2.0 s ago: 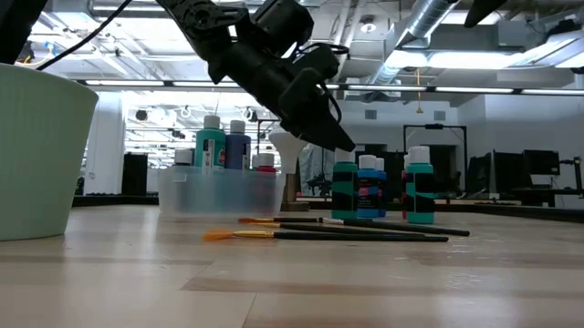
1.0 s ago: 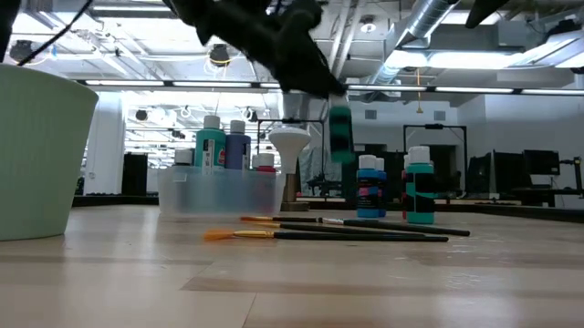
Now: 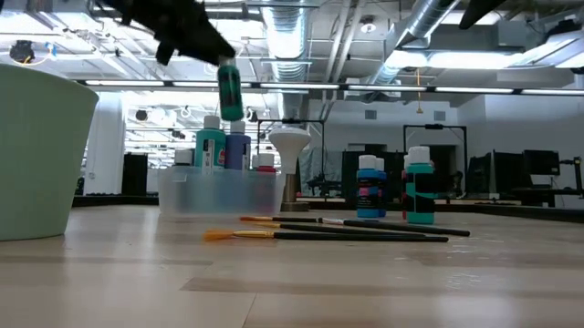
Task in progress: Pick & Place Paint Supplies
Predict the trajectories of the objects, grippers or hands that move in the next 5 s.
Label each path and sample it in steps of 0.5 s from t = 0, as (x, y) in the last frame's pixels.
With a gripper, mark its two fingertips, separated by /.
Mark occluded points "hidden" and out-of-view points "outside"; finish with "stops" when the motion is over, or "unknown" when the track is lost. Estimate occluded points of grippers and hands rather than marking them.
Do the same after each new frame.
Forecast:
green paint bottle: (230, 88) (235, 123) (241, 148) (244, 166) (239, 177) (239, 182) stops
robot's left gripper: (235, 55)/(235, 55) (248, 94)/(248, 94) (254, 109)/(254, 109) (258, 131)/(258, 131) (250, 144)/(250, 144) (250, 148)/(250, 148) (249, 147)/(252, 147) (257, 137)/(265, 135) (267, 76)/(275, 65) (310, 39)/(320, 25) (353, 75)/(363, 63)

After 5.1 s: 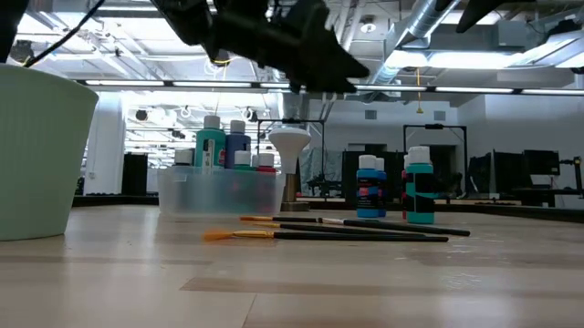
light blue paint bottle: (368, 188) (368, 188) (368, 188) (368, 188) (368, 188) (368, 188) (370, 184) (370, 172) (365, 143) (359, 98) (335, 48)
robot's left gripper: (357, 86)/(367, 76) (372, 124)/(385, 117) (369, 148)/(381, 143) (366, 159)/(378, 156) (365, 162)/(374, 159) (369, 160)/(372, 159) (373, 157)/(373, 157) (375, 137)/(375, 137) (367, 116)/(367, 116) (360, 66)/(360, 66) (341, 12)/(341, 12)
robot's right gripper: (437, 12)/(456, 31) (437, 12)/(456, 31) (438, 12)/(457, 31) (437, 12)/(457, 31) (437, 12)/(457, 31) (437, 12)/(457, 31) (437, 12)/(457, 31) (437, 12)/(457, 31) (437, 13)/(456, 32) outside outside

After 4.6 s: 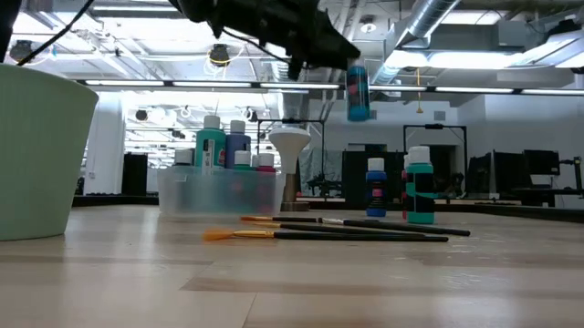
light blue paint bottle: (358, 89) (329, 38) (237, 68) (213, 112) (211, 122) (213, 127) (216, 140) (220, 154) (223, 168) (225, 178) (224, 182)
robot's left gripper: (359, 56)/(359, 56) (330, 2)/(330, 2) (246, 34)/(246, 34) (214, 88)/(214, 88) (216, 86)/(216, 86) (217, 86)/(217, 86) (211, 102)/(211, 102) (224, 118)/(224, 118) (233, 136)/(233, 136) (233, 150)/(233, 150) (233, 155)/(234, 155)
robot's right gripper: outside outside (492, 4)/(491, 14) (486, 15)/(485, 23) (488, 0)/(486, 4) (464, 69)/(464, 70) (464, 76)/(464, 77) stops

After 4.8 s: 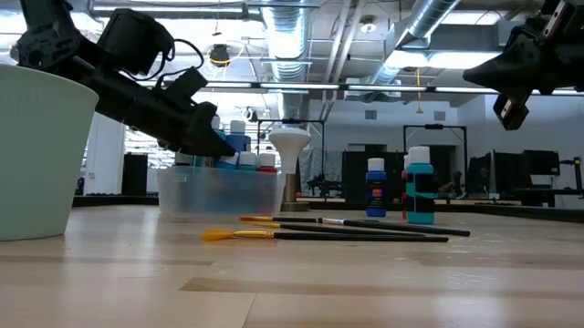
robot's left gripper: (234, 155)/(234, 155) (232, 156)/(234, 156) (233, 156)/(238, 155) (239, 128)/(245, 126) (250, 70)/(255, 59) (294, 20)/(302, 3) (356, 38)/(368, 22) (371, 112)/(385, 105) (383, 149)/(398, 144) (378, 157)/(392, 154) (375, 164)/(387, 162)

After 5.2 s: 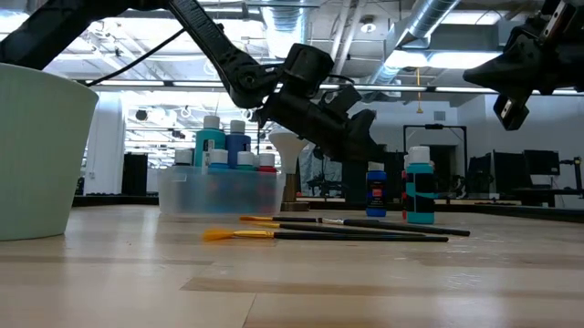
dark blue paint bottle: (377, 189) (379, 189) (383, 163) (382, 91) (308, 31) (210, 78) (184, 134) (189, 136) (192, 142) (196, 159) (198, 175)
robot's left gripper: (376, 164)/(386, 162) (379, 163)/(381, 163) (383, 152)/(383, 152) (385, 66)/(385, 66) outside (209, 53)/(209, 53) (186, 108)/(186, 108) (194, 102)/(194, 102) (196, 104)/(196, 104) (204, 128)/(204, 128) (204, 146)/(204, 146)

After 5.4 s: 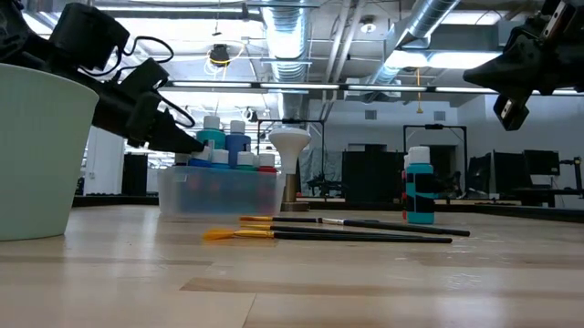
robot's left gripper: (204, 148)/(204, 148) (200, 152)/(200, 152) (197, 154)/(197, 154) (195, 158)/(197, 158) (200, 149)/(202, 148) (210, 127)/(212, 125) (223, 106)/(227, 101) (249, 27)/(254, 13) outside outside (140, 6)/(140, 6)
robot's right gripper: (464, 77)/(464, 78) (464, 77)/(464, 78) (464, 77)/(464, 78) (464, 77)/(464, 78) (464, 77)/(464, 78) (464, 77)/(464, 78) (464, 77)/(464, 78) (464, 77)/(464, 78) (464, 75)/(463, 76) (456, 73)/(456, 74) (450, 15)/(448, 28)

